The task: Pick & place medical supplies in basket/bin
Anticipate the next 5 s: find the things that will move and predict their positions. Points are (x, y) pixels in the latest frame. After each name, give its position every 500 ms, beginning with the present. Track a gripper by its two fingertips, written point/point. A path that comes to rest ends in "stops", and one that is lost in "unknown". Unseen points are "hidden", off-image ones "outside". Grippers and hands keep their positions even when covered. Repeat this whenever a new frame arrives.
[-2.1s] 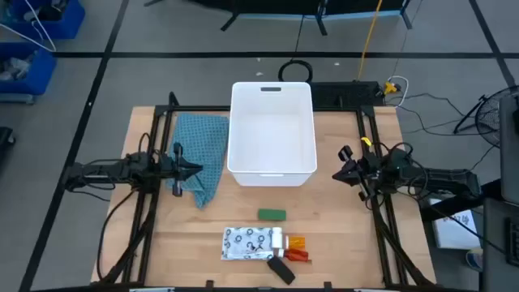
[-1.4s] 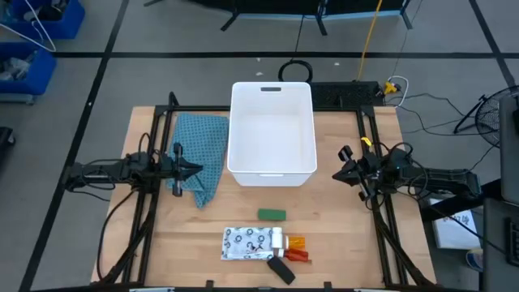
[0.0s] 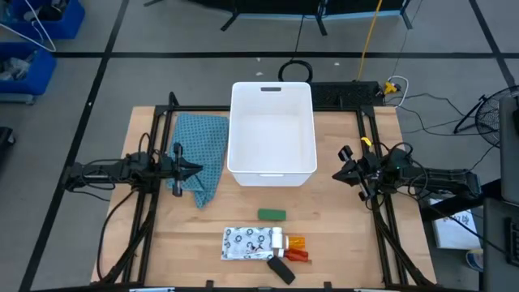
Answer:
robot's left gripper: (203, 167)/(203, 169) (203, 167)/(203, 169) (203, 167)/(203, 169) (203, 167)/(203, 169) (203, 167)/(203, 169) (203, 167)/(203, 169) (203, 167)/(203, 169) (202, 170)/(202, 171) (200, 163)/(200, 165) (236, 190)/(236, 193) (249, 231)/(250, 248)

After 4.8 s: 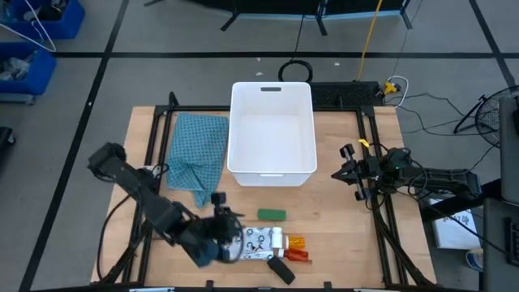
white patterned pouch: (247, 243) (247, 243) (248, 243) (248, 244) (250, 246) (255, 231) (266, 191) (277, 151) (277, 143) (274, 149) (274, 149)
robot's left gripper: (246, 215)/(247, 226) (250, 237)/(251, 258) (249, 240)/(248, 262) (248, 245)/(248, 258) (246, 259)/(246, 260) (242, 242)/(242, 242) (231, 198)/(231, 198) (266, 128)/(266, 128) (275, 145)/(275, 145) (279, 146)/(279, 152) (249, 126)/(250, 135)
robot's right gripper: (332, 176)/(332, 176) (330, 166)/(330, 166) (330, 165)/(330, 165) (330, 166)/(330, 166) (330, 166)/(330, 166) (330, 166)/(330, 166) (331, 169)/(331, 169) (331, 167)/(331, 167) (332, 166)/(332, 166) (327, 168)/(327, 168) (328, 167)/(328, 167)

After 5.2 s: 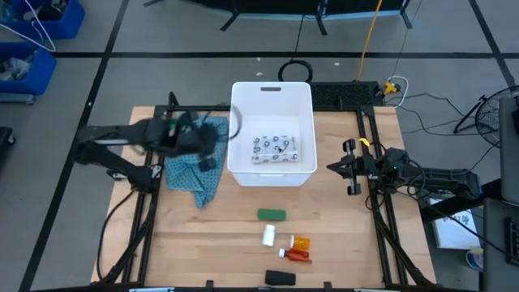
orange pill bottle: (300, 243) (300, 243) (300, 243) (300, 243) (300, 243) (300, 243) (300, 243) (301, 243) (300, 241) (304, 238) (328, 229)
robot's left gripper: (214, 137)/(214, 138) (227, 167)/(227, 167) (215, 161)/(215, 161) (214, 156)/(215, 158) (214, 153)/(214, 155) stops
robot's right gripper: (327, 167)/(327, 167) (328, 167)/(328, 167) (327, 164)/(327, 164) (329, 166)/(329, 159) (307, 217)/(304, 202) (296, 242)/(296, 228) (296, 253)/(297, 239) (298, 251)/(299, 238) (298, 252)/(299, 240) (298, 245)/(297, 235) (337, 234)/(330, 223)

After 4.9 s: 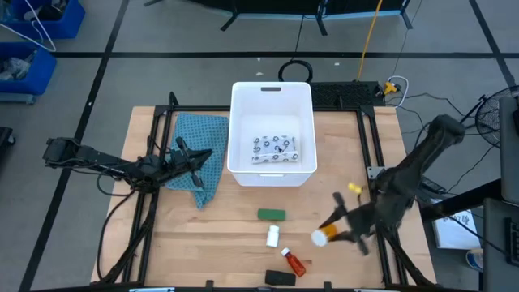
orange pill bottle: (325, 234) (338, 209) (339, 169) (317, 121) (275, 129) (271, 121) (271, 120) (273, 123) (275, 125) (276, 128) (276, 131)
robot's right gripper: (327, 239)/(322, 228) (339, 214)/(335, 204) (337, 171)/(338, 160) (307, 109)/(311, 98) (271, 133)/(269, 125) (269, 114)/(269, 107) (274, 128)/(274, 121) (274, 126)/(274, 116) (282, 113)/(284, 100) (323, 117)/(323, 116) (325, 157)/(325, 157)

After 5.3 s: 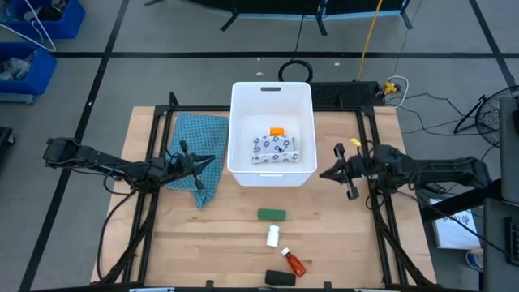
green bandage roll: (272, 214) (272, 214) (272, 214) (272, 214) (272, 214) (272, 215) (271, 214) (255, 202) (220, 170) (202, 125) (218, 110)
robot's left gripper: (215, 156)/(216, 158) (216, 157)/(216, 159) (243, 181)/(244, 183) (269, 210)/(267, 217) (271, 207)/(267, 226) (271, 205)/(266, 221) (267, 211)/(266, 214) (257, 203)/(255, 209) (219, 169)/(220, 174) (200, 129)/(202, 132) (258, 92)/(260, 95)

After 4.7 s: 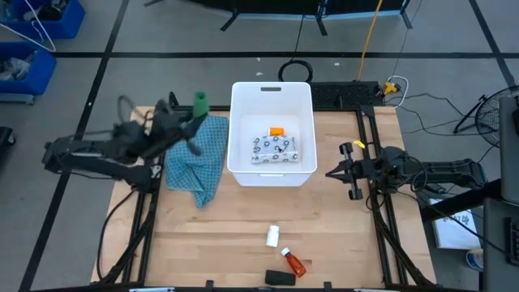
green bandage roll: (200, 105) (229, 113) (258, 120) (265, 129) (268, 128) (261, 120) stops
robot's left gripper: (206, 108)/(208, 111) (272, 106)/(273, 110) (268, 120)/(269, 123) (260, 131)/(261, 133) (262, 126)/(266, 134) (259, 105)/(263, 120) (226, 121)/(226, 121) (206, 137)/(206, 137) (211, 161)/(211, 161) (202, 163)/(202, 163) (201, 159)/(201, 159)

